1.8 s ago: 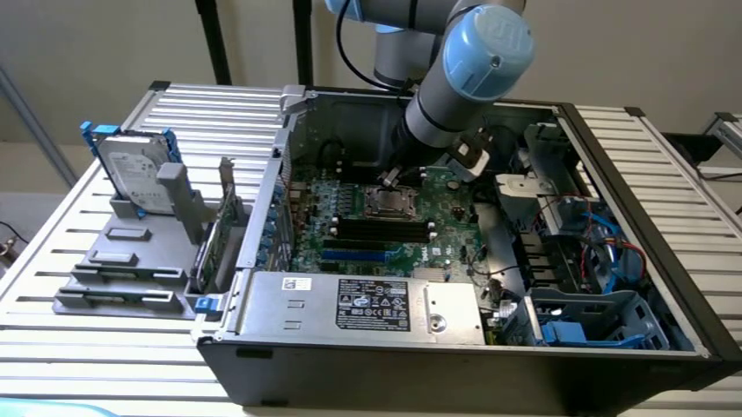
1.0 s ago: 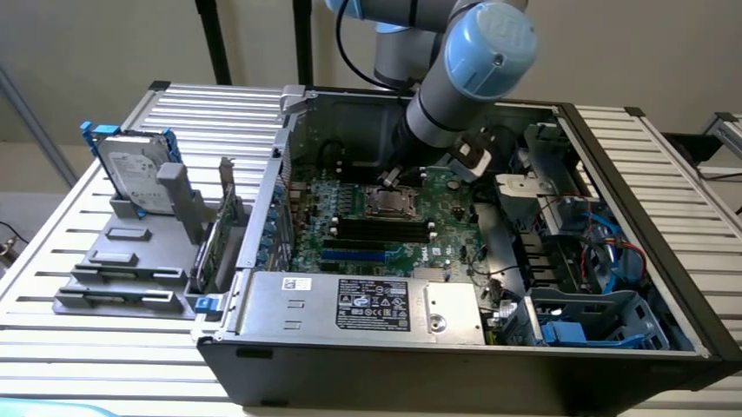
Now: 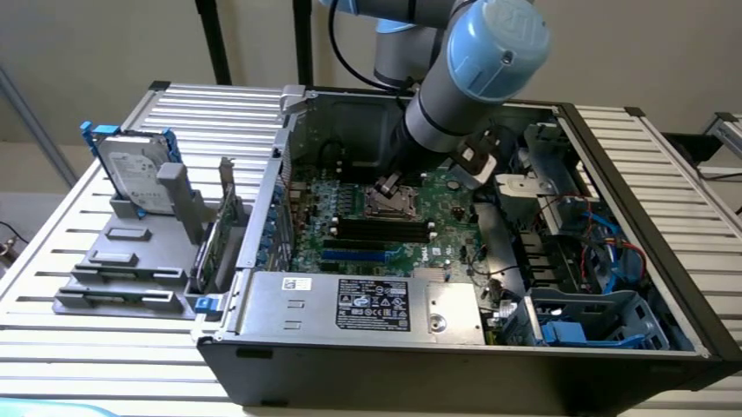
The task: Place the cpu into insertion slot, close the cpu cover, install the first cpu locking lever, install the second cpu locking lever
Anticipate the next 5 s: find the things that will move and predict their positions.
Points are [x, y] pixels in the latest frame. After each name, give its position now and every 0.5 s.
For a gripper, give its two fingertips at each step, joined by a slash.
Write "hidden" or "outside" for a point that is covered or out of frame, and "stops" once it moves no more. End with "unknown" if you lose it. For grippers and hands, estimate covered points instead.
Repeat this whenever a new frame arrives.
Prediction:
gripper: [389, 186]/[390, 186] [385, 188]/[385, 188] [380, 190]/[380, 189] [378, 192]/[378, 191] [377, 195]/[377, 194] [374, 196]/[375, 195] [369, 199]/[370, 199] [367, 200]/[367, 200] [368, 204]/[368, 203] [365, 208]/[366, 208] [362, 210]/[362, 210]

